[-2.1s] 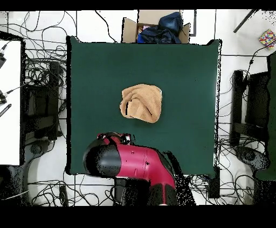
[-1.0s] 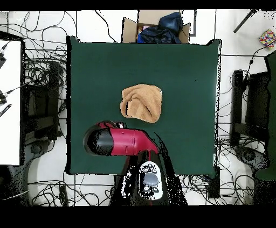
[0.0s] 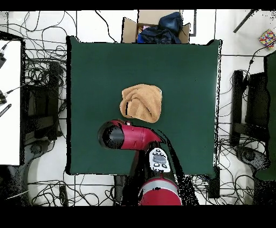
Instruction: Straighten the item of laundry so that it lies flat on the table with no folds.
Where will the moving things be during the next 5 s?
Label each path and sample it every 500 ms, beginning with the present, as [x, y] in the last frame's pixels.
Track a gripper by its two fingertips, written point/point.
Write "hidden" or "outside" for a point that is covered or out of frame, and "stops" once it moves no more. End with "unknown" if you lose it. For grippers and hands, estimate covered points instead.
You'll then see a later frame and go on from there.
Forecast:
gripper: [116, 124]/[124, 124] [119, 123]/[127, 123] [122, 123]/[129, 123] [121, 119]/[129, 118] [121, 112]/[129, 112] [122, 105]/[130, 105] [124, 103]/[131, 103] [126, 103]/[134, 103] [124, 98]/[132, 99] [119, 89]/[127, 92] [128, 92]/[135, 95]

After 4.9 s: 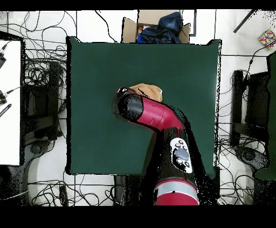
gripper: [128, 92]/[136, 95] [143, 100]/[151, 102] [142, 100]/[150, 102] [134, 94]/[142, 96] [125, 93]/[134, 94] [122, 101]/[131, 101] [124, 107]/[133, 107] [127, 111]/[135, 111] [127, 114]/[134, 113] [126, 115]/[134, 114] [130, 114]/[130, 114]

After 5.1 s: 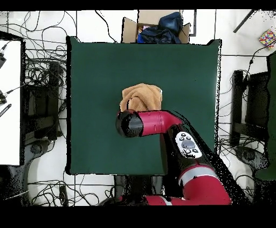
gripper: [130, 114]/[130, 114] [130, 113]/[130, 113] [131, 111]/[131, 111] [133, 108]/[133, 108] [132, 106]/[132, 106] [130, 109]/[130, 109] [125, 109]/[136, 110] [127, 107]/[137, 107] [123, 104]/[132, 103] [121, 111]/[129, 110] [120, 115]/[128, 114]

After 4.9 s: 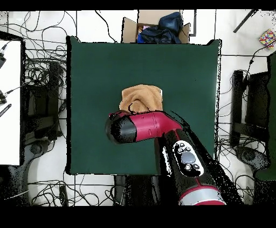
gripper: [120, 115]/[128, 114] [120, 115]/[128, 114] [121, 108]/[130, 107] [124, 102]/[132, 101] [128, 100]/[136, 99] [132, 102]/[140, 101] [131, 104]/[139, 102] [129, 110]/[137, 108] [124, 112]/[132, 110] [123, 115]/[131, 113] [124, 116]/[132, 114]

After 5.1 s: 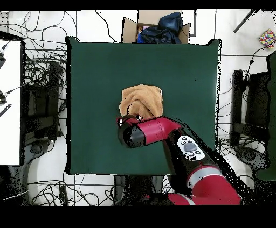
tan towel: [141, 104] [141, 104] [141, 104] [141, 104] [141, 103] [141, 103] [141, 103] [137, 103] [131, 102] [124, 107] [107, 113]
gripper: [124, 116]/[132, 114] [125, 117]/[132, 115] [127, 115]/[135, 113] [129, 112]/[136, 110] [130, 109]/[138, 107] [135, 107]/[135, 107] [137, 104]/[137, 104] [139, 106]/[139, 106] [134, 108]/[134, 108] [122, 114]/[122, 114] [102, 120]/[102, 120]

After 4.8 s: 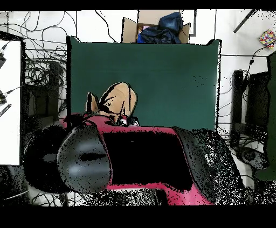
tan towel: [115, 108] [95, 121] [78, 125] [76, 121] [87, 111] [91, 106] [93, 115] [83, 130] [69, 134] [53, 134] [51, 132]
gripper: [113, 117]/[113, 117] [83, 128]/[83, 128] [57, 135]/[57, 135] [52, 135]/[52, 135] [71, 117]/[71, 117] [77, 115]/[77, 115] [77, 121]/[77, 121] [66, 148]/[66, 148] [43, 149]/[43, 149] [24, 149]/[24, 149] [20, 148]/[20, 148]

